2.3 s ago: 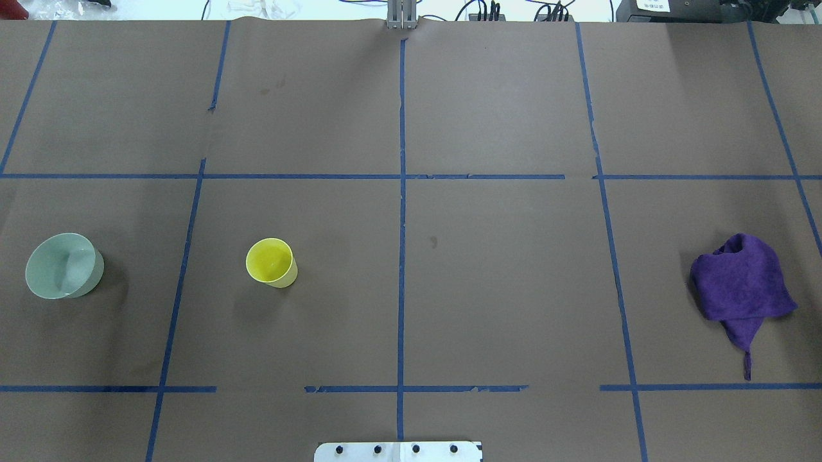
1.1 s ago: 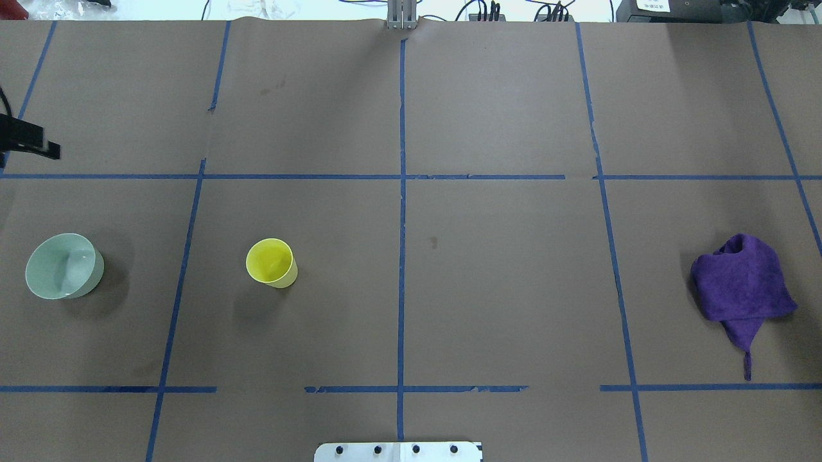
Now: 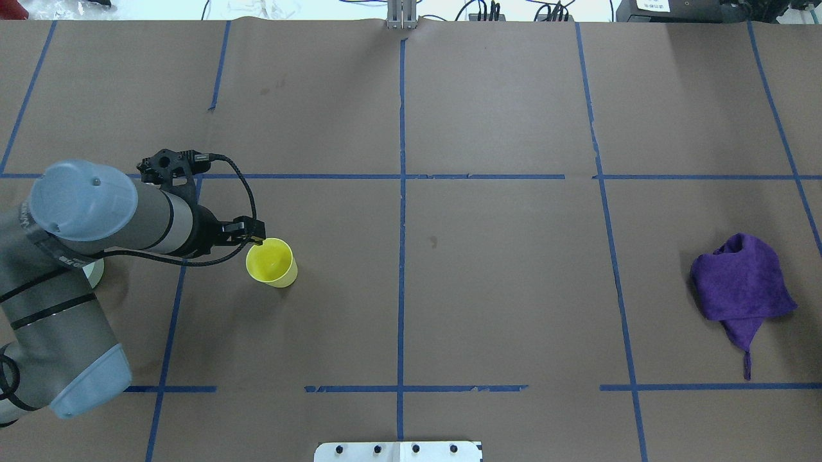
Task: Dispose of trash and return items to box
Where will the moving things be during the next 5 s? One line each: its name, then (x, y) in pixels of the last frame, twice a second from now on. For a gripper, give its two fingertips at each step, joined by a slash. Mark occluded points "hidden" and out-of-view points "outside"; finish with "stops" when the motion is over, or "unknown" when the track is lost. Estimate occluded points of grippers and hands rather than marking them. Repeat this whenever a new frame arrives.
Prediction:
purple cloth: (742, 286) (742, 286) (742, 286) (742, 286) (742, 286) (742, 286) (742, 286) (744, 285) (732, 263) (754, 199) (781, 156)
left gripper: (263, 235)/(245, 237) (276, 250)/(257, 251) (279, 259)/(262, 259) (272, 253)/(266, 254) outside outside outside outside outside outside outside
right gripper: outside outside outside outside outside outside (718, 255)/(742, 253) (736, 259)/(742, 257) (755, 231)/(761, 230) (803, 191)/(809, 190) outside

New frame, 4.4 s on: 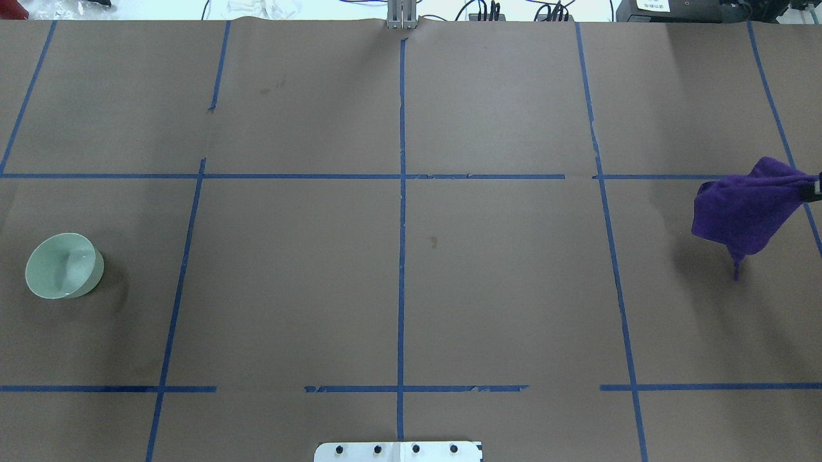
purple cloth: (749, 208) (776, 164) (806, 130) hidden hidden hidden hidden hidden hidden hidden hidden

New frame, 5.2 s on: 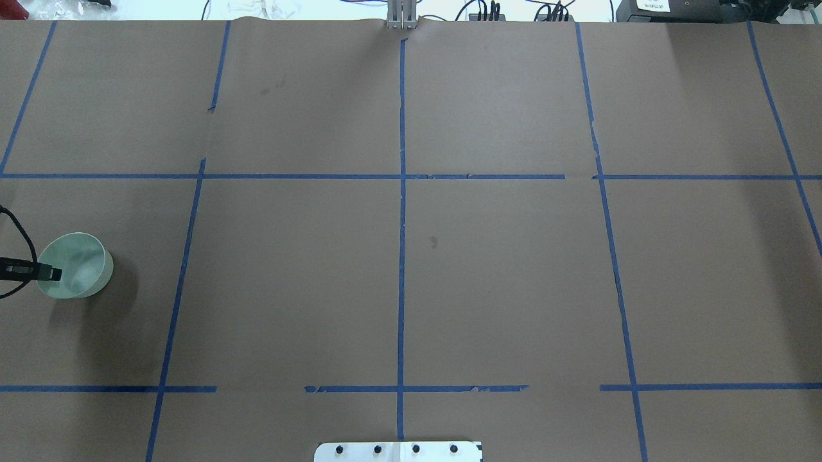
pale green bowl: (74, 266) (83, 273) (42, 248) hidden hidden hidden hidden hidden hidden hidden hidden
left gripper: (60, 275)/(53, 273) (63, 273)/(54, 272) (22, 248)/(14, 246) outside outside outside outside outside outside outside outside

